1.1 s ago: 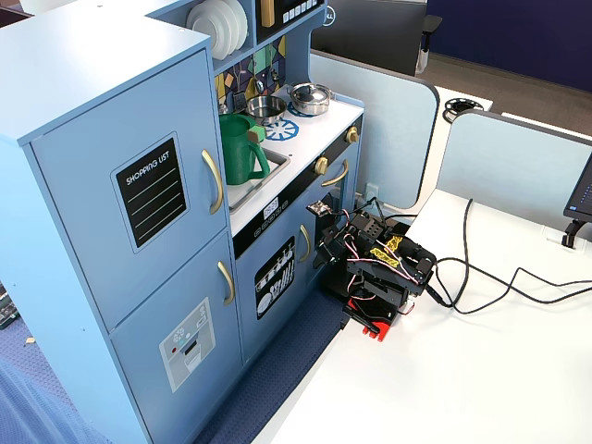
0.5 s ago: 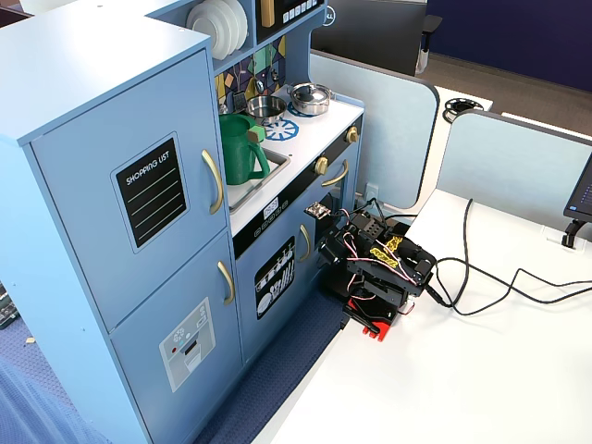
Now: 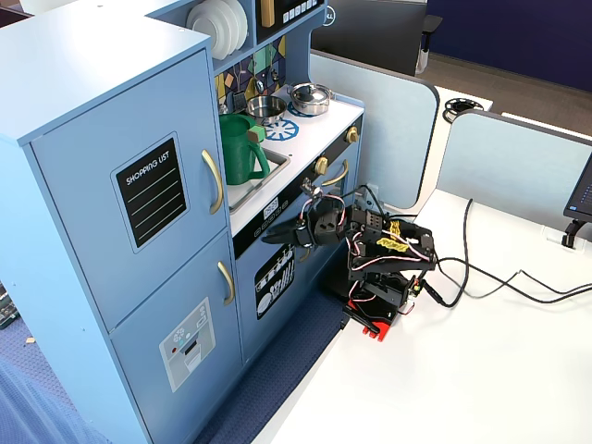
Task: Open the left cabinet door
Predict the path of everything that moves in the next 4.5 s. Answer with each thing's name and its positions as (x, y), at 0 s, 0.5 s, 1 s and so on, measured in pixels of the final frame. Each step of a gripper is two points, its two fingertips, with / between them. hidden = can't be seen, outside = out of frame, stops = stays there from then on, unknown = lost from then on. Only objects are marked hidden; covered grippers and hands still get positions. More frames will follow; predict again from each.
blue cabinet door with shopping list: (139, 184) (139, 184) (146, 188) (153, 193) (160, 197) (162, 199) (165, 201) (176, 222) stops
black robot gripper: (262, 240)/(266, 230) (247, 211)/(248, 193) (249, 216)/(248, 195) (251, 221)/(249, 197) (253, 226)/(249, 199) (248, 217)/(246, 191) (243, 209)/(243, 183) (256, 223)/(257, 203) (302, 265)/(300, 261) (317, 270)/(315, 266)

